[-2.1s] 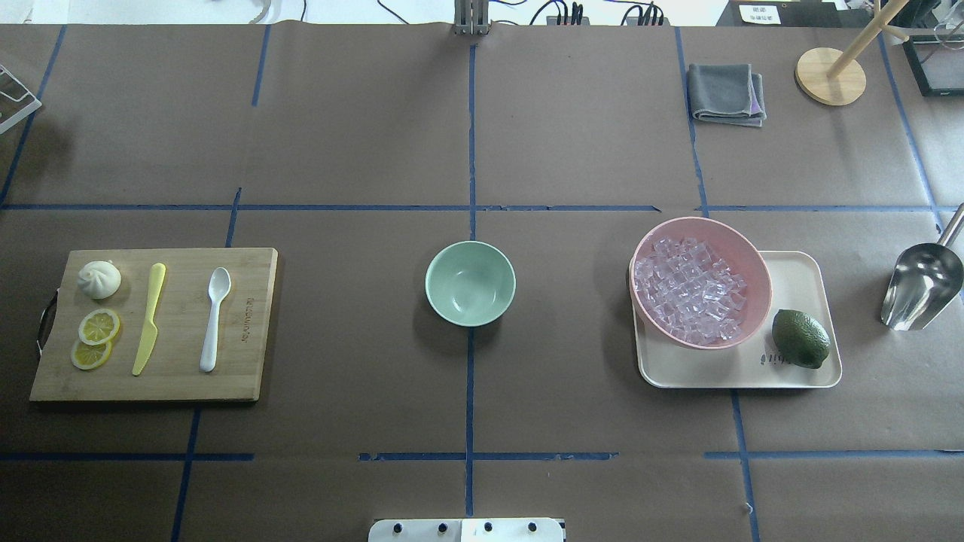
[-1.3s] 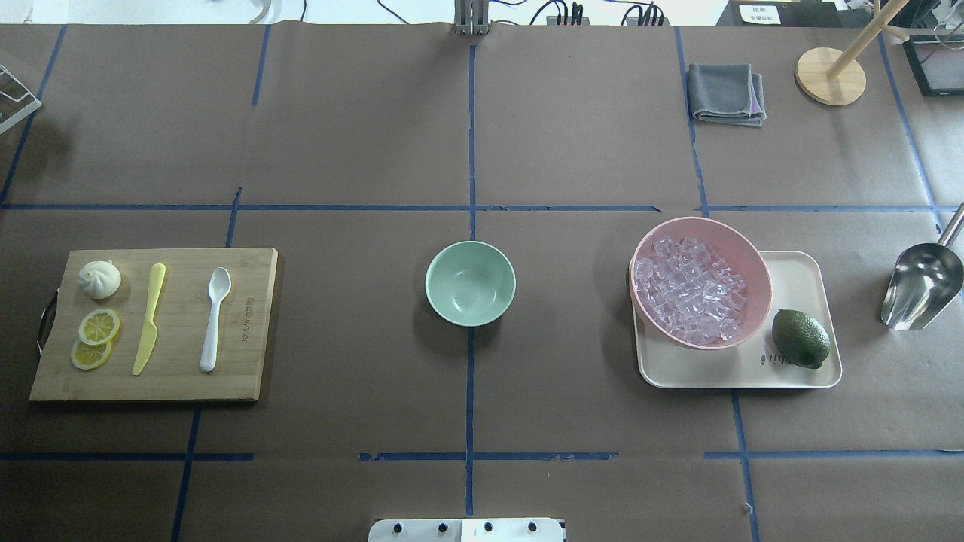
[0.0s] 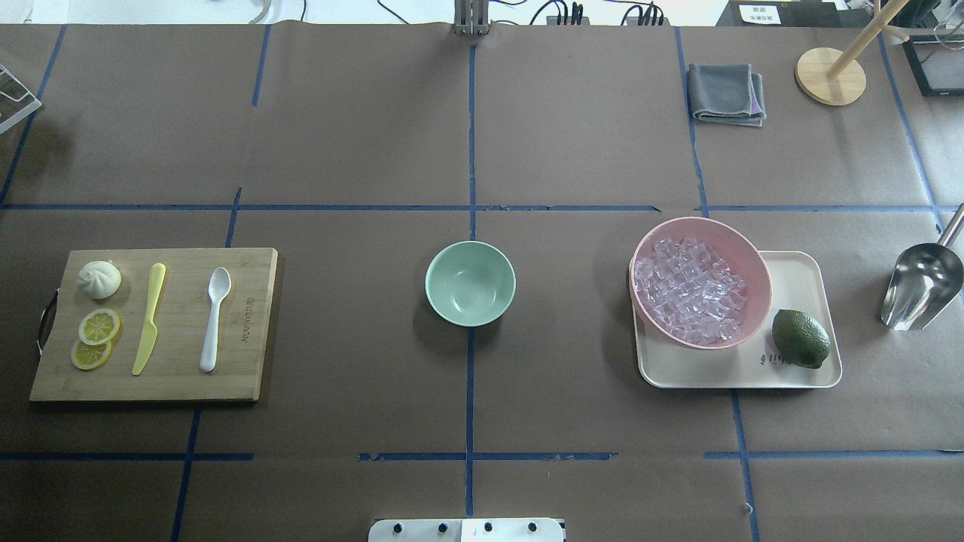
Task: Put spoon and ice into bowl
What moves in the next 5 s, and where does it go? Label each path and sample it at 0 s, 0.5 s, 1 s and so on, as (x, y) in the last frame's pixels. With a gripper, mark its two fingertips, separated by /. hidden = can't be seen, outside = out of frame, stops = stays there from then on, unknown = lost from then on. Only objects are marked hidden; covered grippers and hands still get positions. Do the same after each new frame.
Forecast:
white plastic spoon: (214, 318) (214, 318) (214, 318) (214, 318) (214, 318) (214, 318) (237, 314) (307, 304) (376, 294) (434, 296) (463, 299)
robot's left gripper: outside outside (78, 275)/(145, 274) (174, 290)/(233, 292) (187, 310)/(242, 312) (198, 317)/(233, 318) (211, 319)/(221, 319) (237, 307)/(247, 307) (365, 293)/(375, 291) (438, 300)/(448, 298) (456, 298)/(467, 297)

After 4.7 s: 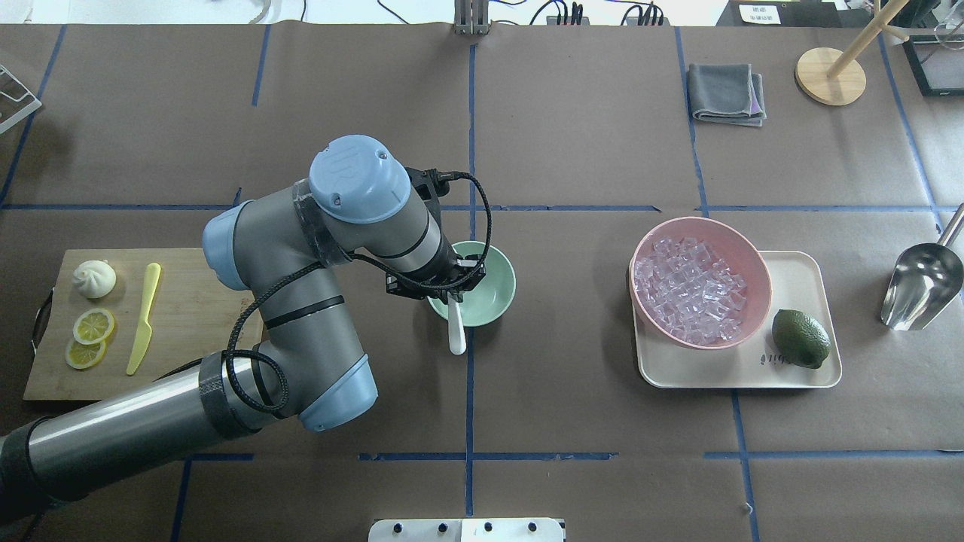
clear ice cube: (715, 295) (715, 295) (715, 295) (715, 295) (715, 295) (715, 295) (715, 295) (716, 295) (718, 294) (670, 287) (564, 289)
robot's left gripper: (448, 298)/(457, 297) (459, 301)/(469, 299) (438, 298)/(488, 290) (392, 276)/(446, 266) (296, 259)/(351, 251) (242, 259)/(298, 250) (238, 259)/(296, 250) (237, 259)/(296, 250) (236, 260)/(295, 251) (234, 260)/(292, 251) (205, 263)/(266, 252)
robot's right gripper: outside outside outside (838, 239)/(897, 247) (718, 261)/(778, 271) (683, 289)/(742, 302) (683, 292)/(736, 304) (689, 292)/(732, 302) (705, 296)/(723, 299) (672, 282)/(689, 286) (544, 294)/(560, 300)

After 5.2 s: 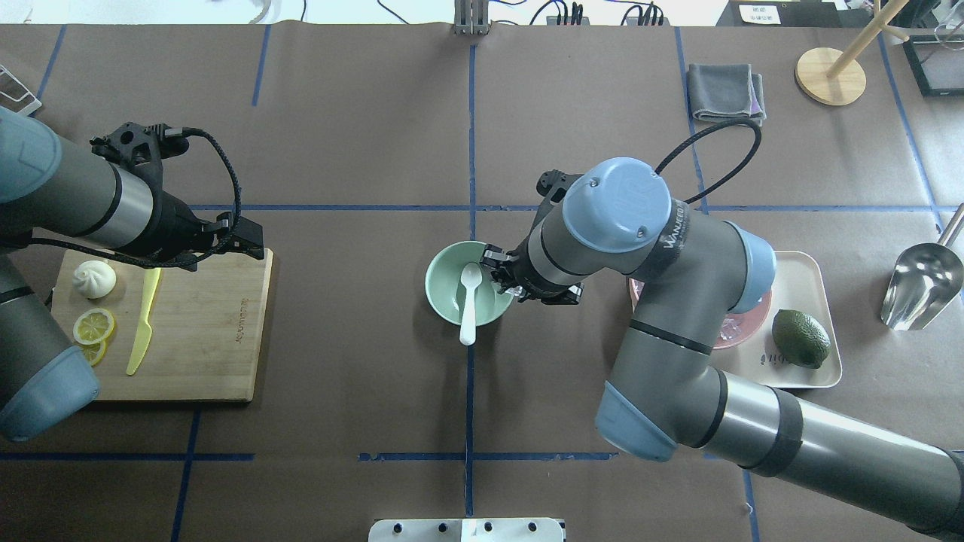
clear ice cube: (509, 291) (493, 289) (481, 290) stops
robot's left gripper: (198, 263)/(259, 253) (196, 264)/(258, 253) (192, 261)/(253, 250) (110, 257)/(175, 256) outside/(23, 246) outside outside outside outside outside outside
robot's right gripper: (504, 291)/(520, 297) (475, 281)/(491, 287) (470, 274)/(504, 288) (576, 228)/(632, 253) (766, 224)/(824, 235) (928, 242)/outside outside outside outside stops

